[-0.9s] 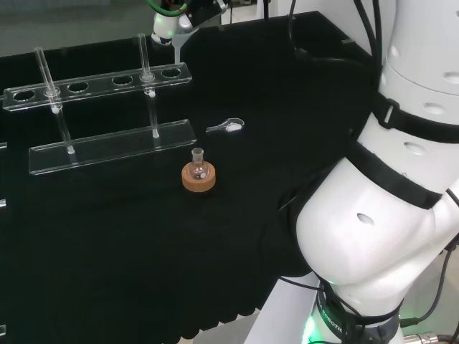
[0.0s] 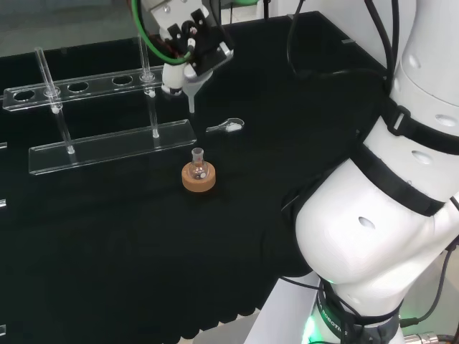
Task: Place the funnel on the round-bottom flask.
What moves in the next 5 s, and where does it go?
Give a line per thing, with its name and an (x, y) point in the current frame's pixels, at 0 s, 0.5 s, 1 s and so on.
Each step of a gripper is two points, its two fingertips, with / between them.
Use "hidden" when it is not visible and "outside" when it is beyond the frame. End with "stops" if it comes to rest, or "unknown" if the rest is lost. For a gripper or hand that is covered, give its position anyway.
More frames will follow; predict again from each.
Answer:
translucent plastic funnel: (193, 87) (190, 108) (195, 125) (196, 128) (197, 131) (199, 135) (200, 139) stops
robot gripper: (174, 94)/(206, 78) (171, 115)/(203, 99) (177, 133)/(209, 116) (179, 135)/(210, 118) (179, 138)/(211, 121) (182, 143)/(213, 126) (183, 147)/(214, 129) (184, 148)/(214, 131) (183, 149)/(213, 132) (183, 150)/(213, 132) (179, 150)/(214, 131)

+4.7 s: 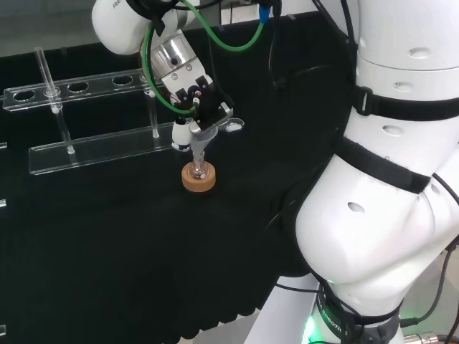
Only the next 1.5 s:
robot gripper: (183, 150)/(213, 133) (176, 149)/(215, 130) (169, 148)/(218, 128) (163, 146)/(220, 126)

